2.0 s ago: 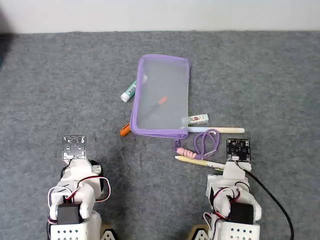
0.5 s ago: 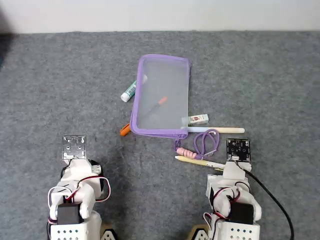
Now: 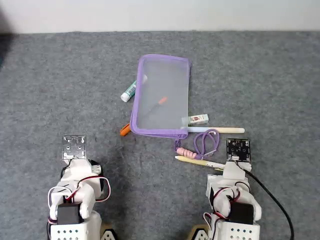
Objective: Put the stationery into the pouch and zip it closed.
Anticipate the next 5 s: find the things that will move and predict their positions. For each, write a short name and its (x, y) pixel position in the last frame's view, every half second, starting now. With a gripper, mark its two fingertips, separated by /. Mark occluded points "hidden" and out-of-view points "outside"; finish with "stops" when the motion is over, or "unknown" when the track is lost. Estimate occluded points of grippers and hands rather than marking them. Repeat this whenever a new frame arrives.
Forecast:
purple mesh zipper pouch: (161, 96) (161, 96) (161, 96) (161, 96) (161, 96) (161, 96) (161, 96) (161, 96) (160, 94) (158, 91) (159, 89)
right gripper: (225, 170)/(229, 170) (225, 170)/(229, 170) (222, 161)/(231, 162) (215, 148)/(228, 148) (202, 142)/(216, 137) (189, 142)/(202, 133) (185, 149)/(197, 139) (184, 153)/(193, 146) (185, 147)/(190, 143) (183, 136)/(188, 132) (182, 118)/(187, 114)

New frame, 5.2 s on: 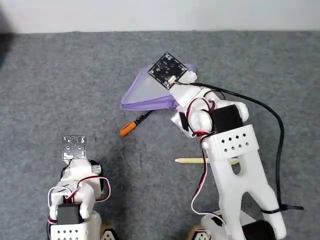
purple mesh zipper pouch: (161, 89) (162, 95) (164, 102) (162, 104) (160, 106) (158, 107) (170, 118) (177, 108) (184, 98) (167, 100) (150, 103)
left gripper: (83, 166)/(87, 166) (83, 166)/(87, 166) (83, 166)/(87, 166) (91, 154)/(99, 155) (101, 139)/(113, 141) (111, 124)/(128, 127) (111, 111)/(128, 115) (94, 106)/(104, 108) (78, 101)/(81, 101) (74, 104)/(78, 104) (71, 107)/(76, 108)
right gripper: (182, 109)/(187, 105) (185, 116)/(190, 112) (188, 122)/(193, 118) (182, 125)/(187, 121) (174, 127)/(178, 122) (166, 130)/(170, 124) (171, 143)/(175, 136) (184, 105)/(189, 96) (197, 67)/(202, 56) (178, 68)/(183, 55) (158, 70)/(164, 55)

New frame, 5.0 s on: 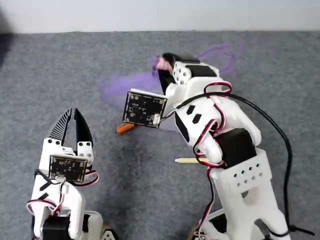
purple mesh zipper pouch: (150, 103) (164, 92) (167, 118) (167, 127) (166, 128) (166, 128) (166, 128) (165, 126) (165, 124) (166, 120) (165, 120)
left gripper: (71, 107)/(76, 108) (69, 107)/(74, 107) (69, 118)/(75, 118) (95, 131)/(108, 135) (121, 136)/(139, 143) (135, 133)/(153, 141) (143, 135)/(160, 144) (144, 134)/(161, 143) (146, 134)/(162, 142) (138, 132)/(154, 138) (135, 132)/(152, 138)
right gripper: (158, 70)/(164, 55) (171, 40)/(178, 25) (177, 94)/(183, 85) (175, 118)/(180, 111) (174, 126)/(178, 119) (174, 127)/(178, 120) (173, 127)/(177, 121) (171, 128)/(175, 122) (169, 130)/(173, 123) (168, 132)/(172, 125) (168, 133)/(172, 126)

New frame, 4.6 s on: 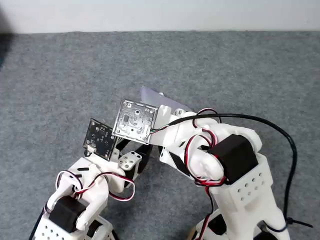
purple mesh zipper pouch: (166, 119) (165, 121) (164, 122) (166, 122) (171, 123) (175, 126) (178, 130) (186, 134) (187, 131) (179, 133) (147, 122)
left gripper: (136, 131)/(153, 137) (135, 132)/(151, 138) (133, 134)/(150, 140) (134, 133)/(150, 139) (135, 135)/(145, 139) (135, 137)/(138, 139) (135, 138)/(143, 143) (135, 142)/(155, 152) (146, 134)/(158, 144) (147, 126)/(151, 136) (113, 121)/(118, 130)
right gripper: (168, 132)/(172, 125) (168, 133)/(172, 126) (168, 133)/(172, 127) (168, 133)/(172, 127) (175, 135)/(179, 128) (194, 141)/(199, 135) (214, 150)/(219, 144) (217, 154)/(222, 148) (218, 154)/(222, 148) (221, 153)/(226, 148) (195, 132)/(200, 126)

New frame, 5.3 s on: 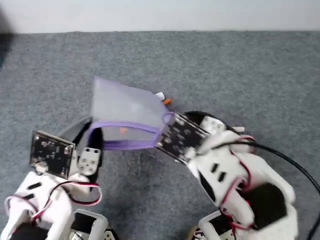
purple mesh zipper pouch: (129, 115) (102, 143) (110, 149) (96, 149) (90, 149) stops
left gripper: (93, 118)/(98, 126) (71, 146)/(77, 148) (75, 151)/(81, 153) (60, 154)/(66, 155) (53, 155)/(58, 155) stops
right gripper: (179, 119)/(184, 113) (140, 125)/(145, 119) (146, 133)/(161, 116) (178, 124)/(191, 111) (181, 125)/(193, 112) (182, 133)/(190, 118) (186, 139)/(191, 122) (188, 139)/(193, 124) (189, 139)/(193, 125) (186, 133)/(190, 125) (189, 146)/(194, 130)

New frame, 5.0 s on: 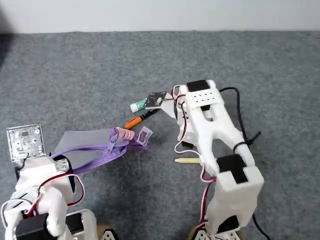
purple mesh zipper pouch: (90, 149) (90, 149) (90, 149) (90, 149) (90, 149) (93, 145) (102, 143) (107, 148) stops
yellow pen: (207, 160) (207, 160) (207, 164) (206, 167) (205, 163) (194, 158) (162, 139) (122, 115) (99, 117) (100, 124) (102, 129)
left gripper: (51, 155)/(57, 155) (51, 155)/(57, 155) (51, 155)/(57, 155) (51, 155)/(57, 155) (51, 154)/(57, 155) (54, 146)/(60, 146) (64, 138)/(69, 138) (72, 144)/(78, 144) stops
right gripper: (189, 146)/(194, 130) (184, 160)/(190, 145) (180, 164)/(185, 153) (182, 160)/(184, 154) (185, 150)/(188, 145) (181, 132)/(187, 130) (156, 110)/(165, 107) (111, 90)/(121, 84) (84, 96)/(93, 88) (86, 105)/(95, 97) (85, 112)/(94, 105)

